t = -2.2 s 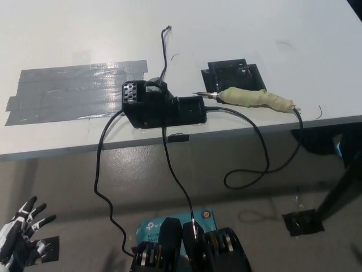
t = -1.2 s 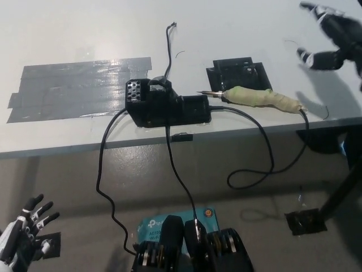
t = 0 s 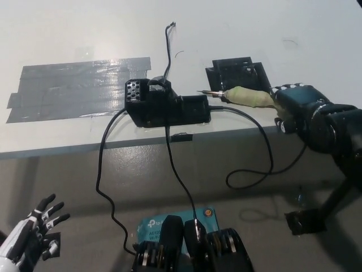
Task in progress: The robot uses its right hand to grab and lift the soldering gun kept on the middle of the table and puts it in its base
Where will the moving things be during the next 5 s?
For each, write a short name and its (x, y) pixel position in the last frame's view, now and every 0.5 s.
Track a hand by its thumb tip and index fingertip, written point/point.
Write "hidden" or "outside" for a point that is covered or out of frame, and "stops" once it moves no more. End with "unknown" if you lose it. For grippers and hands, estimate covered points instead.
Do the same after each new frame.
soldering iron with tape-wrapped handle: (254, 99) (254, 99) (254, 99) (254, 99) (255, 99) (256, 99) (257, 99) (256, 99) (255, 99) (268, 93) (282, 86)
left robot hand: (45, 259)/(70, 215) (52, 256)/(76, 216) (55, 255)/(80, 216) (57, 257)/(86, 217) (61, 259)/(88, 216) (64, 258)/(91, 214) (65, 257)/(94, 213) (66, 257)/(95, 213) (67, 257)/(97, 213) (66, 258)/(96, 214) (64, 260)/(94, 215)
right robot hand: (277, 120)/(272, 93) (268, 116)/(264, 89) (264, 114)/(262, 90) (265, 112)/(265, 90) (267, 111)/(268, 90) (267, 114)/(267, 93) (268, 117)/(267, 96) (270, 117)/(267, 97) (271, 116)/(267, 97) (282, 112)/(281, 92) (295, 106)/(296, 86)

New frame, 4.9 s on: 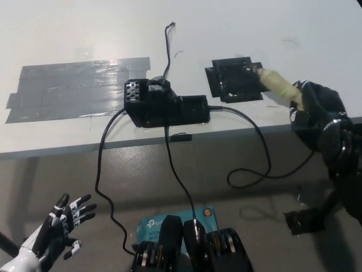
soldering iron with tape-wrapped handle: (281, 87) (283, 83) (264, 68) (245, 67) (235, 67) (235, 74) (229, 73) (233, 48) (232, 45) (219, 56) (217, 67)
left robot hand: (64, 258)/(95, 214) (62, 265)/(92, 220) (62, 265)/(92, 221) (61, 266)/(92, 222) (61, 266)/(92, 222) (61, 266)/(92, 222) (62, 266)/(93, 223) (62, 269)/(92, 226) (63, 270)/(93, 227) (64, 270)/(95, 227) (65, 270)/(96, 228)
right robot hand: (294, 107)/(295, 87) (299, 101)/(297, 79) (286, 85)/(277, 62) (271, 82)/(258, 59) (263, 81)/(249, 57) (264, 83)/(251, 58) (260, 80)/(244, 56) (262, 59)/(247, 37) (258, 58)/(245, 35) (248, 67)/(232, 45) (247, 78)/(230, 56)

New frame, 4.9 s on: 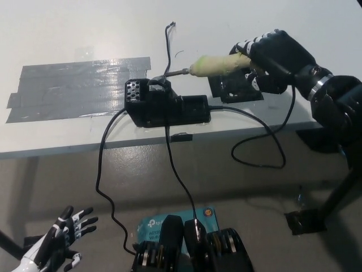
soldering iron with tape-wrapped handle: (218, 66) (215, 73) (216, 73) (216, 77) (217, 80) (219, 85) (219, 87) (208, 86) (204, 80) (196, 78) (193, 79)
left robot hand: (64, 270)/(96, 228) (66, 270)/(98, 228) (68, 269)/(100, 227) (69, 270)/(101, 228) (69, 270)/(101, 228) (69, 270)/(101, 228) (71, 269)/(103, 227) (74, 265)/(107, 223) (76, 261)/(109, 220) (79, 262)/(112, 221) (80, 260)/(113, 219)
right robot hand: (248, 76)/(231, 55) (243, 85)/(228, 61) (245, 85)/(230, 61) (247, 90)/(233, 65) (247, 94)/(234, 67) (249, 98)/(237, 71) (245, 100)/(236, 76) (238, 97)/(225, 73) (236, 89)/(220, 65) (224, 85)/(208, 66) (222, 86)/(205, 66)

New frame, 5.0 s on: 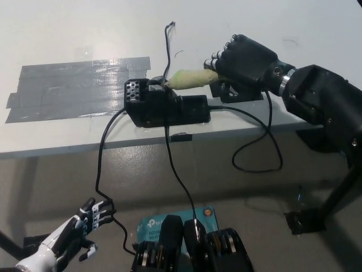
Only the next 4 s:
soldering iron with tape-wrapped handle: (193, 79) (186, 74) (184, 74) (182, 74) (195, 73) (195, 72) (197, 72) (191, 73) (193, 73)
left robot hand: (80, 260)/(113, 219) (81, 259)/(115, 218) (83, 256)/(118, 215) (85, 256)/(120, 216) (84, 258)/(119, 218) (84, 262)/(119, 222) (83, 267)/(118, 227) (80, 270)/(112, 231) (76, 271)/(106, 239)
right robot hand: (222, 86)/(205, 66) (217, 80)/(194, 61) (214, 80)/(191, 61) (213, 82)/(180, 56) (192, 92)/(150, 61) (203, 107)/(166, 69) (223, 139)/(199, 102) outside outside

